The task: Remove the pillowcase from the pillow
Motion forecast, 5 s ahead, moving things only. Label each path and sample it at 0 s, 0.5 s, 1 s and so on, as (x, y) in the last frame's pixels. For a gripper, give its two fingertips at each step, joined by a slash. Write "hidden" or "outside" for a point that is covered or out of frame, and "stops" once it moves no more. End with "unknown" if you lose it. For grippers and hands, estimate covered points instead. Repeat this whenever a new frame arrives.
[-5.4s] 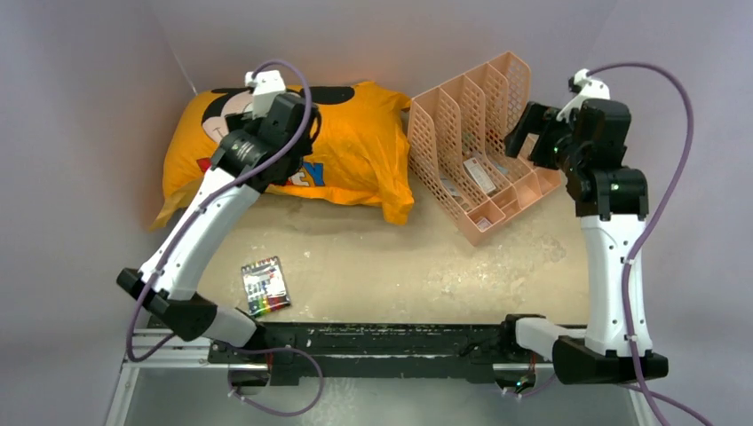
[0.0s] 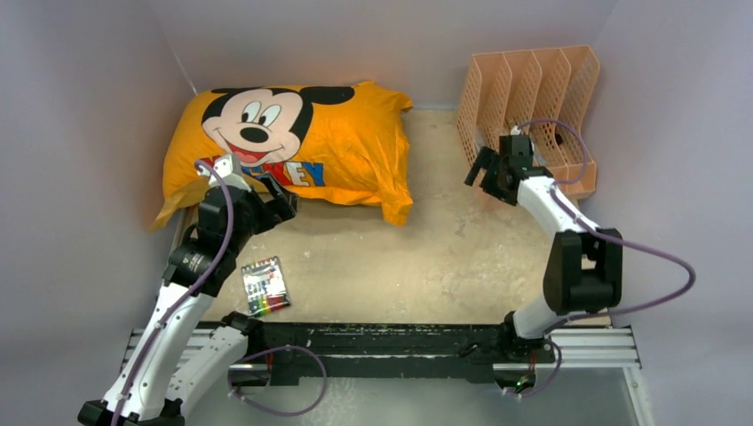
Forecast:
orange Mickey Mouse pillowcase: (289, 146) (289, 146) (289, 146) (301, 155) (352, 178) (354, 184) (354, 192) (355, 195) (325, 154) (316, 143) (356, 172)
robot's left gripper: (264, 208)/(297, 195) (265, 211)/(296, 197) (289, 227)/(316, 213) (290, 238)/(314, 222) (251, 185)/(283, 166) (200, 156)/(228, 131) (235, 172)/(257, 149) (257, 146)/(270, 128) (271, 101)/(272, 101) (289, 123)/(290, 123) (350, 190)/(352, 191)
robot's right gripper: (469, 182)/(497, 195) (469, 177)/(497, 188) (389, 179)/(413, 182) (393, 193)/(393, 193) (438, 222)/(463, 225) (400, 146)/(432, 145) (392, 216)/(401, 215) (386, 225)/(394, 226) (373, 206)/(389, 207) (369, 176)/(396, 177) (415, 170)/(448, 175)

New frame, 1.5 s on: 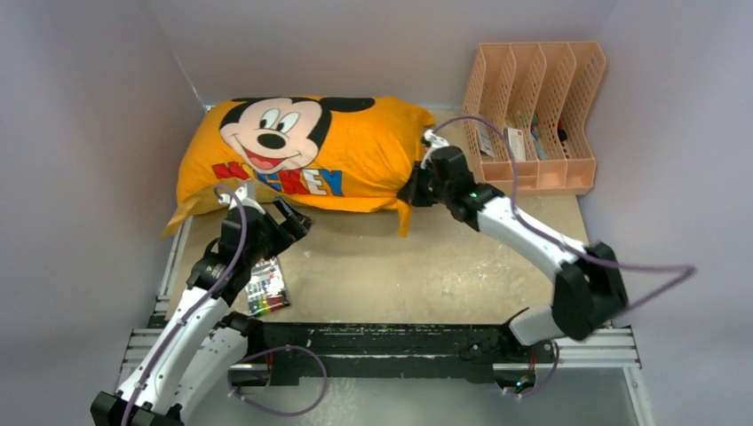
orange Mickey Mouse pillowcase: (302, 155) (356, 180) (354, 185) (354, 193) (355, 195) (323, 150) (318, 146) (361, 173) (407, 183) (427, 193) (414, 206)
robot's left gripper: (288, 236)/(312, 219) (244, 176)/(278, 157) (207, 160)/(233, 136) (234, 167)/(255, 145) (262, 147)/(271, 135) (273, 91)/(274, 90) (297, 135)/(298, 135) (356, 198)/(358, 199) (395, 256)/(396, 257) (372, 258)/(395, 279) (335, 217)/(374, 231)
robot's right gripper: (400, 195)/(400, 195) (436, 215)/(465, 218) (390, 148)/(422, 145) (392, 220)/(401, 220) (384, 225)/(393, 225) (370, 199)/(387, 199) (374, 184)/(402, 184) (421, 166)/(454, 172) (418, 154)/(446, 161) (447, 212)/(451, 214) (422, 242)/(437, 247)

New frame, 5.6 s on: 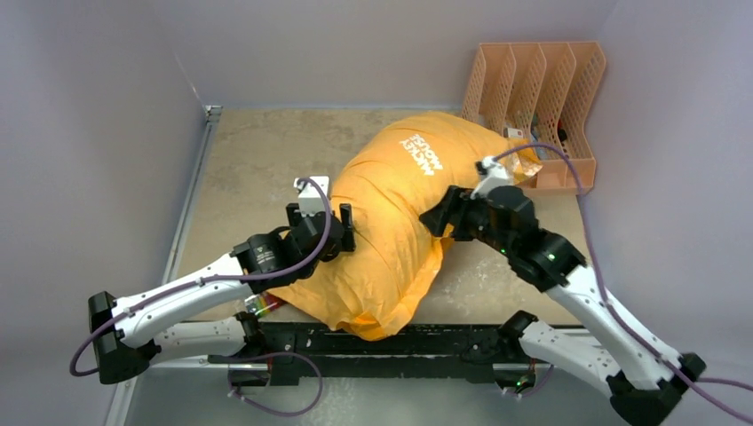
orange Mickey Mouse pillowcase: (395, 221) (394, 223) (366, 213) (356, 208) (356, 205) (355, 202) (358, 214) (353, 215) stops
robot's left gripper: (321, 226)/(352, 227) (343, 249)/(362, 249) (317, 245)/(334, 239) (302, 216)/(323, 208) (294, 200)/(317, 193) (265, 232)/(289, 223) (287, 240)/(288, 240) (283, 247)/(284, 247) (278, 249)/(278, 249) (261, 257)/(262, 257) (254, 233)/(255, 233)
robot's right gripper: (419, 217)/(442, 218) (404, 253)/(416, 253) (366, 234)/(378, 233) (375, 239)/(388, 238) (379, 230)/(406, 224) (336, 244)/(357, 231) (343, 271)/(343, 271) (394, 230)/(418, 226) (458, 139)/(493, 147) (437, 172)/(437, 172) (433, 151)/(450, 151)

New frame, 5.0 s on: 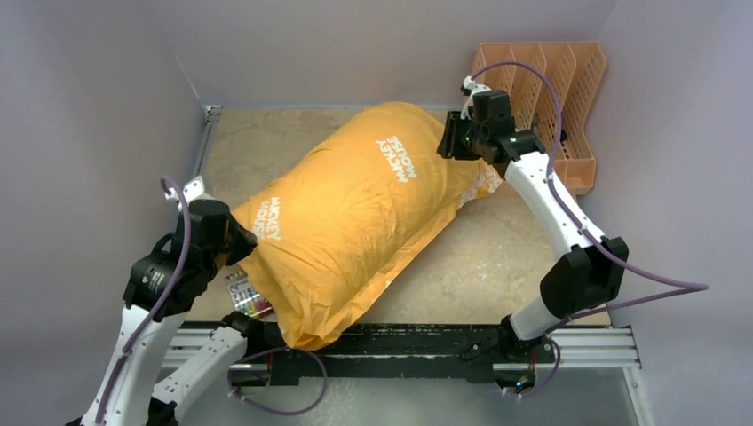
orange Mickey Mouse pillowcase: (351, 218) (349, 220) (350, 223) (355, 227) (360, 231) (360, 227) (358, 220) (355, 216) (351, 214) (352, 213) (367, 210)
robot's left gripper: (253, 235)/(253, 234) (234, 252)/(256, 240) (241, 232)/(273, 216) (304, 206)/(322, 203) (317, 217)/(318, 217) (314, 217)/(315, 216) (298, 177)/(299, 177) (306, 153)/(308, 153) (263, 172)/(293, 168) (252, 222)/(283, 208) (290, 145)/(308, 139)
robot's right gripper: (438, 150)/(449, 150) (411, 169)/(439, 164) (434, 178)/(447, 179) (443, 249)/(443, 249) (464, 167)/(487, 176) (416, 164)/(418, 164) (426, 179)/(426, 179) (418, 198)/(438, 192) (430, 191)/(442, 193) (425, 196)/(425, 196) (397, 215)/(398, 215)

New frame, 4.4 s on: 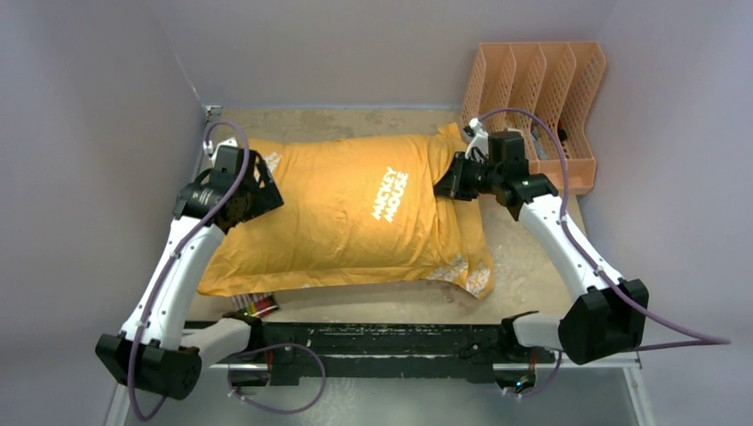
orange Mickey Mouse pillowcase: (348, 214) (364, 211) (373, 210) (370, 212) (364, 198) (362, 195) (362, 199) (369, 197) stops
robot's left gripper: (244, 214)/(276, 201) (284, 176)/(294, 172) (285, 150)/(313, 142) (308, 216)/(338, 209) (327, 207)/(330, 206) (322, 153)/(326, 152) (286, 152)/(303, 146) (289, 210)/(305, 202) (320, 231)/(341, 222) (324, 225)/(333, 221) (298, 241)/(299, 240)
robot's right gripper: (428, 193)/(428, 193) (401, 209)/(402, 208) (414, 198)/(438, 194) (424, 191)/(454, 190) (397, 204)/(397, 204) (379, 216)/(395, 208) (351, 216)/(358, 210) (366, 192)/(366, 192) (354, 200)/(354, 200) (351, 197)/(351, 197) (383, 172)/(383, 172)

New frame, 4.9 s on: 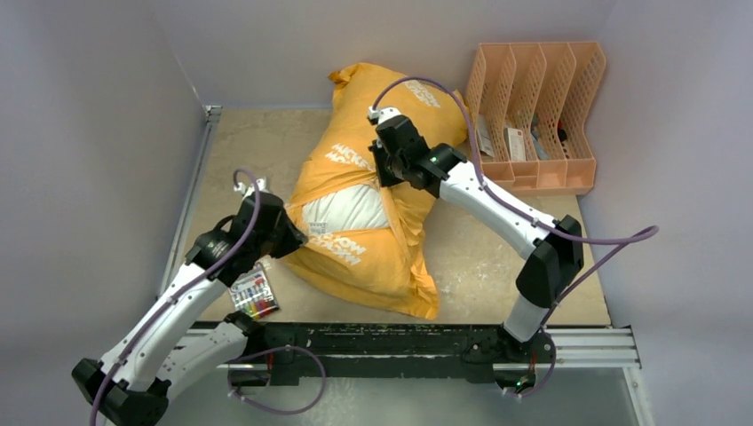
orange Mickey Mouse pillowcase: (372, 195) (369, 201) (365, 205) (365, 200) (369, 193) (371, 197) (378, 198) (374, 205) (354, 197) (346, 192) (347, 191)
white pillow: (366, 198) (362, 203) (358, 207) (359, 202) (365, 197) (368, 200) (374, 201) (369, 207) (349, 198) (341, 193) (342, 192)
robot's left gripper: (303, 238)/(303, 238) (287, 249)/(287, 249) (286, 247)/(287, 247) (288, 238)/(289, 238) (280, 213)/(306, 203) (293, 199)/(320, 194) (295, 221)/(296, 221) (286, 233)/(287, 233) (253, 188)/(254, 188) (236, 197)/(263, 184) (273, 233)/(296, 219)
robot's right gripper: (382, 173)/(382, 173) (346, 187)/(350, 185) (286, 209)/(302, 194) (362, 153)/(362, 153) (374, 170)/(374, 170) (377, 174)/(377, 174) (375, 164)/(375, 164) (344, 183)/(359, 173) (371, 211)/(402, 190) (340, 238)/(359, 223) (357, 204)/(357, 204)

